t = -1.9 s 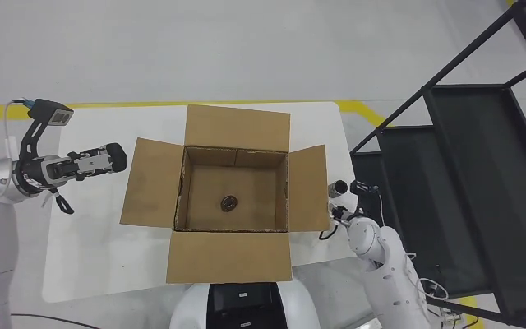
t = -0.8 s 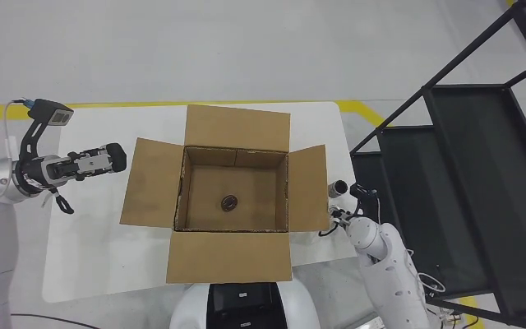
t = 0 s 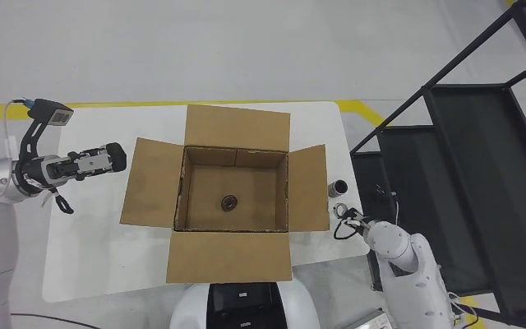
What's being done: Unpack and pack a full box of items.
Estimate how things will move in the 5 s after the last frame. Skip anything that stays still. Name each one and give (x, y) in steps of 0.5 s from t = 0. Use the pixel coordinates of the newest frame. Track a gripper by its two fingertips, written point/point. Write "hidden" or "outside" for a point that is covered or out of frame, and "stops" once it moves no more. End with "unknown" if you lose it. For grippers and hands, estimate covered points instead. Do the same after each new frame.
silver ring: (340, 211) (356, 172) (257, 184) (239, 189) (236, 192) hidden hidden (244, 207) stops
robot's right gripper: (343, 212)/(343, 212) (357, 172)/(357, 172) (262, 181)/(262, 181) (243, 187)/(244, 187) (232, 194)/(242, 192) (232, 185)/(273, 177) (350, 139)/(373, 162) (340, 168)/(371, 193) (331, 176)/(365, 198) (329, 180)/(346, 191) (332, 180)/(344, 188)

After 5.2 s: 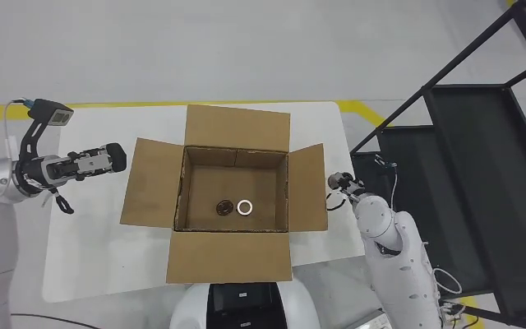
hollow metal cylinder: (339, 180) (349, 142) (261, 178) (248, 188) (236, 199) (232, 199) (227, 197) (221, 195) (221, 192) (222, 190) (224, 188)
robot's left gripper: (130, 155)/(107, 161) (130, 155)/(107, 161) (130, 155)/(107, 161) (130, 155)/(107, 161) (130, 155)/(107, 161) (130, 155)/(107, 161) (130, 155)/(107, 161) (130, 155)/(107, 161) (130, 155)/(107, 161) (131, 155)/(109, 160) (105, 147)/(96, 141)
robot's right gripper: (336, 174)/(348, 182) (351, 139)/(362, 145) (253, 179)/(271, 174) (228, 201)/(245, 193) (228, 201)/(245, 192) (222, 199)/(238, 190) (213, 194)/(227, 185) (211, 193)/(229, 183) (188, 201)/(235, 176) (212, 234)/(247, 199) (267, 211)/(291, 185)

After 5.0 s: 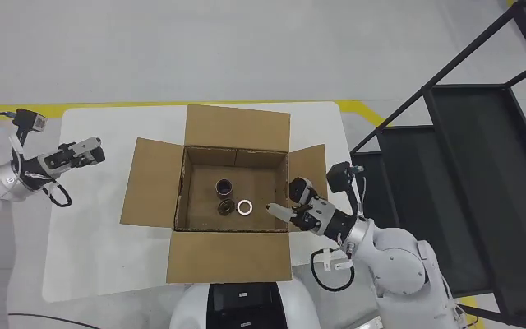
robot's left gripper: (105, 147)/(96, 141) (125, 153)/(128, 141) (140, 155)/(133, 143) (171, 158)/(158, 152) (197, 173)/(201, 168) (204, 178)/(216, 176) (191, 154)/(172, 151) (168, 157)/(137, 159) (163, 161)/(132, 163) (163, 161)/(135, 165) (166, 161)/(141, 165)
robot's right gripper: (267, 211)/(291, 185) (298, 196)/(318, 188) (328, 188)/(354, 184) (278, 197)/(302, 185) (239, 200)/(264, 185) (230, 208)/(257, 189) (228, 206)/(256, 191) (224, 211)/(250, 192) (275, 232)/(302, 221) (260, 254)/(285, 242) (257, 277)/(278, 259)

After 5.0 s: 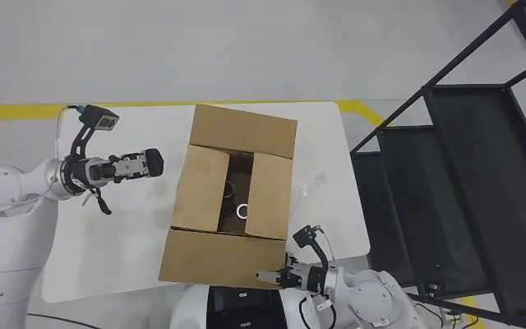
robot's left gripper: (166, 161)/(141, 165) (167, 164)/(144, 168) (178, 176)/(157, 187) (195, 196)/(187, 201) (186, 188)/(185, 186) (186, 188)/(185, 186) (186, 188)/(185, 186) (186, 188)/(185, 186) (186, 188)/(186, 186) (190, 185)/(189, 183) (191, 165)/(189, 156)
robot's right gripper: (257, 277)/(278, 259) (255, 284)/(261, 255) (256, 259)/(259, 228) (248, 238)/(257, 213) (252, 219)/(262, 194) (258, 186)/(279, 170) (265, 153)/(292, 148) (275, 142)/(302, 146) (275, 135)/(291, 138) (281, 169)/(293, 162) (268, 185)/(283, 175)

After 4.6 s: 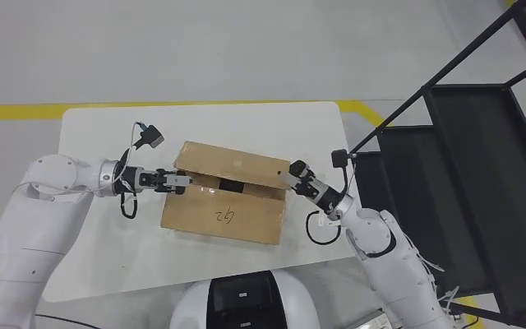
clear tape strip: (309, 187) (309, 187) (309, 187) (309, 187) (309, 187) (309, 187) (309, 187) (309, 187) (309, 184) (294, 189) (278, 191)
robot's left gripper: (190, 183)/(189, 181) (191, 165)/(190, 155) (190, 163)/(184, 152) (186, 175)/(181, 162) (184, 173)/(189, 158) stops
robot's right gripper: (279, 175)/(292, 166) (268, 186)/(283, 176) (265, 186)/(282, 176) (262, 184)/(280, 175) (264, 185)/(281, 175) (273, 202)/(290, 188) (285, 213)/(303, 212) (274, 211)/(282, 218) (283, 196)/(287, 205) (279, 207)/(293, 201) (259, 211)/(279, 198)

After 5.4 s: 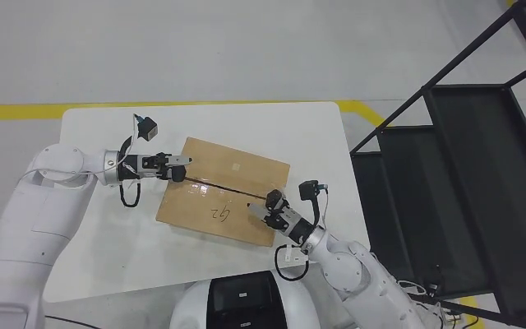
clear tape strip: (266, 188) (253, 184) (238, 182) (235, 180) stops
robot's right gripper: (248, 207)/(269, 195) (233, 204)/(256, 192) (217, 203)/(242, 190) (204, 204)/(230, 189) (203, 210)/(230, 191) (201, 206)/(229, 185) (236, 197)/(266, 190) (237, 185)/(269, 185) (240, 179)/(274, 179) (233, 175)/(270, 176) (218, 178)/(256, 174)

